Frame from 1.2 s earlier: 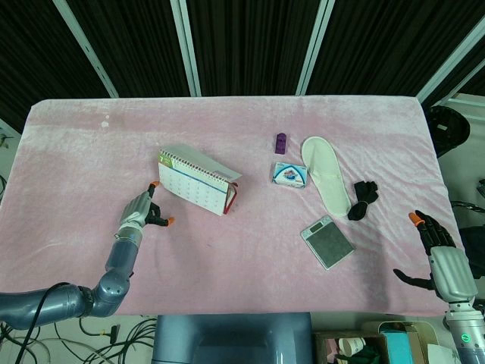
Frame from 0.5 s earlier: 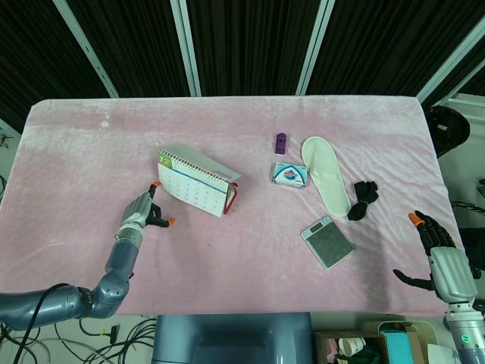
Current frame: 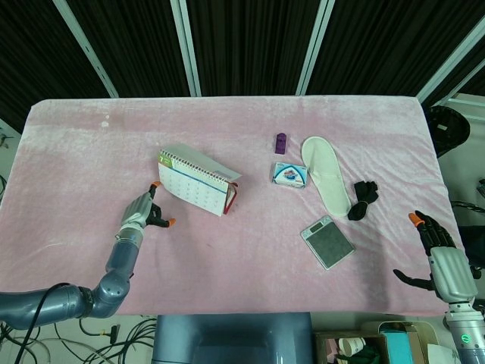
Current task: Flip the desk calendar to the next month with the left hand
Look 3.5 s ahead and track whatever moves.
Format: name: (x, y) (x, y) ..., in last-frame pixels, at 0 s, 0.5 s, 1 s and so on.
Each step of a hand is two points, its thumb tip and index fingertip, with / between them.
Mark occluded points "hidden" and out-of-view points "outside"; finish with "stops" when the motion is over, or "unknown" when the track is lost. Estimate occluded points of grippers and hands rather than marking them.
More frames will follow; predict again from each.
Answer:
white desk calendar: (198, 179) (198, 181) (198, 181) (198, 179) (201, 168) (202, 162) (199, 177) (200, 177)
left robot hand: (175, 220)/(160, 183) (180, 223)/(164, 184) (191, 224)/(174, 188) (198, 213)/(194, 179) (199, 200)/(209, 156) (196, 191)/(212, 141) (194, 187)/(210, 138) (198, 182)/(212, 131)

